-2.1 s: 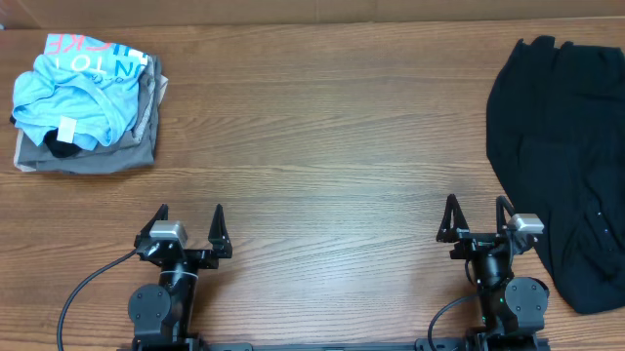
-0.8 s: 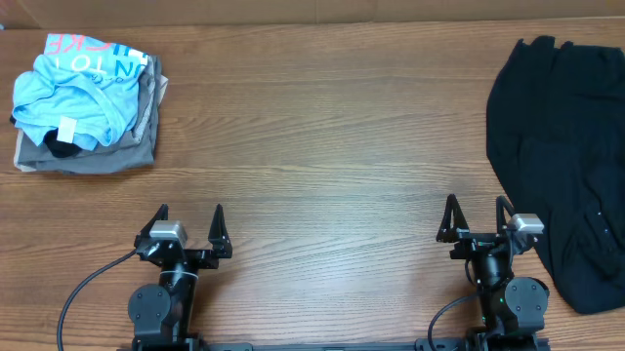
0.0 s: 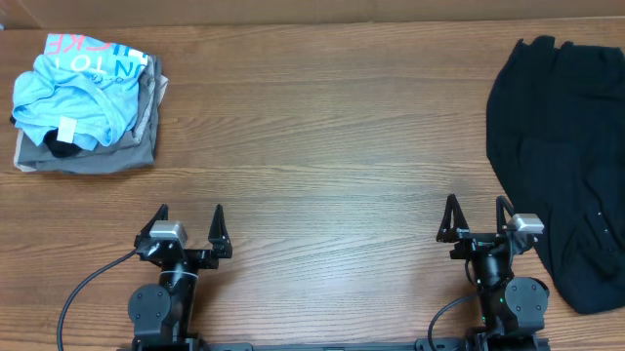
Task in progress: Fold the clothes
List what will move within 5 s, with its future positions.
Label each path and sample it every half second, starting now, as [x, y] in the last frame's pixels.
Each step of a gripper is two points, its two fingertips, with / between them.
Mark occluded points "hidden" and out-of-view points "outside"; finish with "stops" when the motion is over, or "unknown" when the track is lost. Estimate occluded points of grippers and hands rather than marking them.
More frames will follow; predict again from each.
robot's left gripper: [168, 206]/[218, 206] [168, 206]/[218, 205] [173, 202]/[224, 205] [179, 201]/[230, 207] [169, 162]/[224, 169] [180, 106]/[234, 116] [212, 86]/[262, 102] [219, 83]/[266, 97] [219, 80]/[266, 95] [219, 80]/[265, 95] [239, 65]/[242, 66]
robot's right gripper: [448, 198]/[495, 198] [448, 197]/[496, 198] [451, 195]/[499, 194] [452, 192]/[502, 189] [460, 175]/[517, 170] [458, 125]/[515, 124] [449, 108]/[499, 114] [528, 124]/[569, 148] [556, 150]/[587, 177] [564, 173]/[565, 174] [557, 150]/[557, 150]

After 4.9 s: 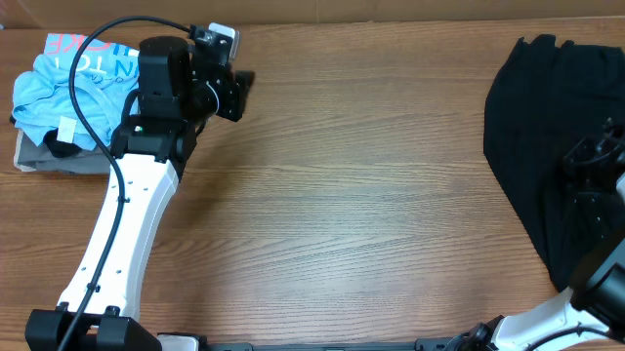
black t-shirt: [565, 158] [532, 148] [420, 171] [449, 166] [473, 163] stops
robot's left gripper: [232, 68]/[250, 74] [229, 63]/[247, 68] [180, 68]/[205, 68] [202, 71]/[228, 72] [256, 77]/[285, 85] [331, 88]/[359, 103] [360, 43]/[391, 58] [365, 89]/[391, 100] [377, 107]/[395, 114] [369, 105]/[390, 113] [386, 118]/[386, 119]
robot's right gripper: [559, 158]/[559, 158] [481, 130]/[481, 130] [357, 172]/[357, 172] [456, 174]/[456, 174] [553, 157]/[571, 176] [518, 120]/[542, 139] [509, 120]/[542, 146] [509, 121]/[543, 147] [509, 122]/[543, 149] stops

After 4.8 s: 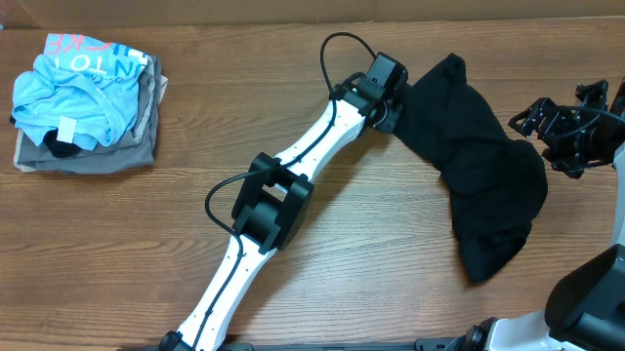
black t-shirt: [473, 163] [470, 164] [367, 143] [359, 142] [352, 140] [362, 108] [341, 122] [330, 155] [330, 167] stops
robot's left gripper: [384, 112]/[387, 114] [358, 91]/[358, 91] outside [284, 6]/[284, 6] [274, 15]/[275, 15] outside [178, 33]/[178, 33] [198, 72]/[198, 72] [196, 65]/[196, 65] stops
robot's right gripper: [508, 125]/[542, 152] [510, 128]/[540, 152] [464, 134]/[495, 151] [386, 142]/[419, 143] [377, 160]/[378, 160] [450, 89]/[450, 89] [514, 128]/[514, 128] [455, 210]/[455, 210] [413, 226]/[432, 234] [407, 195]/[432, 202] [409, 201]/[419, 205]

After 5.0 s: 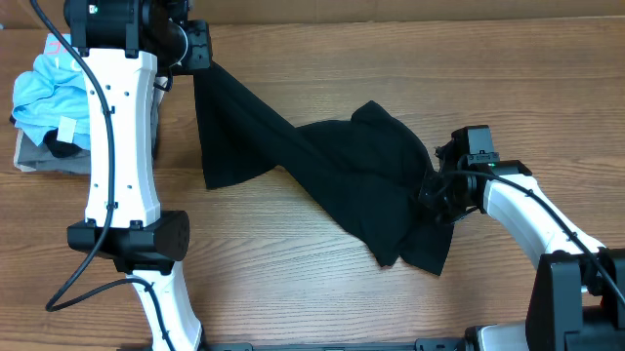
black t-shirt: [330, 167] [328, 162] [324, 162] [324, 165] [324, 165] [324, 165] [324, 165] [326, 162] [332, 133] [340, 97] [354, 162]
robot's left gripper: [196, 61]/[196, 61] [195, 50]/[195, 50] [195, 53]/[195, 53] [195, 53]/[195, 53] [195, 52]/[195, 52] [195, 52]/[195, 52] [195, 52]/[195, 52] [194, 48]/[195, 48] [177, 11]/[178, 11] outside [122, 8]/[123, 8]
robot's right gripper: [409, 201]/[419, 205] [435, 173]/[435, 173] [375, 237]/[375, 237] [364, 239]/[392, 238] [350, 215]/[374, 209] [343, 208]/[366, 199] [345, 207]/[358, 201] [364, 208]/[364, 208] [420, 137]/[420, 137] [537, 107]/[537, 107] [616, 143]/[616, 143]

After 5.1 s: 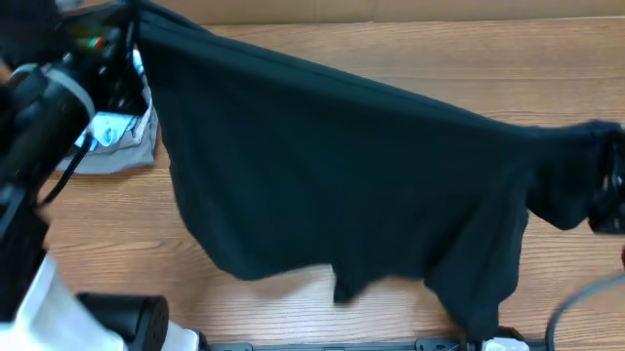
black t-shirt: [357, 178] [352, 137] [347, 133] [345, 132] [345, 133] [345, 133] [345, 133] [345, 133] [346, 133] [352, 133] [354, 134]
robot's left gripper: [134, 10]/[135, 10] [199, 23]/[199, 22] [231, 42]/[231, 42] [206, 17]/[249, 14] outside [153, 48]/[216, 46] [176, 76]/[228, 76] [182, 78]/[231, 79] [182, 77]/[231, 77] [181, 76]/[231, 77] [179, 85]/[231, 89]
robot's right gripper: [607, 132]/[607, 132] [506, 57]/[506, 57] [445, 52]/[445, 52] [421, 21]/[462, 25] [462, 36]/[514, 50] [466, 81]/[517, 104] [432, 157]/[466, 178] [431, 187]/[448, 200] [444, 187]/[445, 188] [498, 149]/[500, 150] [491, 136]/[522, 155]

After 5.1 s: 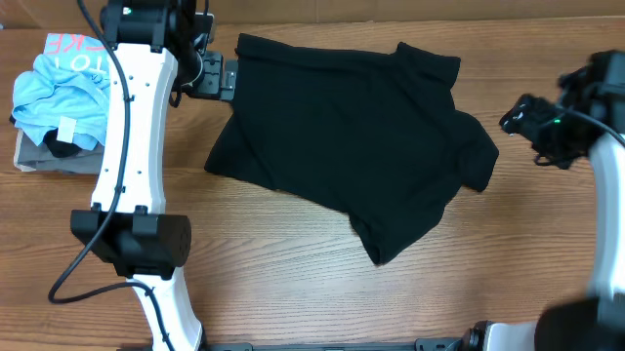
black t-shirt: [355, 135] [355, 135] [355, 135] [355, 135] [355, 135] [355, 135] [354, 134] [354, 134] [353, 134] [349, 142] [346, 154]
robot's left gripper: [176, 90]/[229, 93] [184, 100]/[237, 99] [180, 125]/[238, 126] [198, 141]/[247, 138] [193, 162]/[229, 148] [207, 174]/[231, 163] [214, 179]/[214, 179] [205, 149]/[206, 149] [205, 151]/[206, 151] [186, 146]/[186, 146] [170, 147]/[170, 147]
robot's right gripper: [499, 126]/[533, 147] [465, 147]/[501, 165] [409, 202]/[450, 217] [405, 210]/[444, 225] [401, 208]/[437, 223] [402, 208]/[438, 222] [398, 229]/[430, 240] [367, 249]/[396, 257] [379, 262]/[393, 267] [414, 273]/[414, 273] [434, 270]/[434, 270]

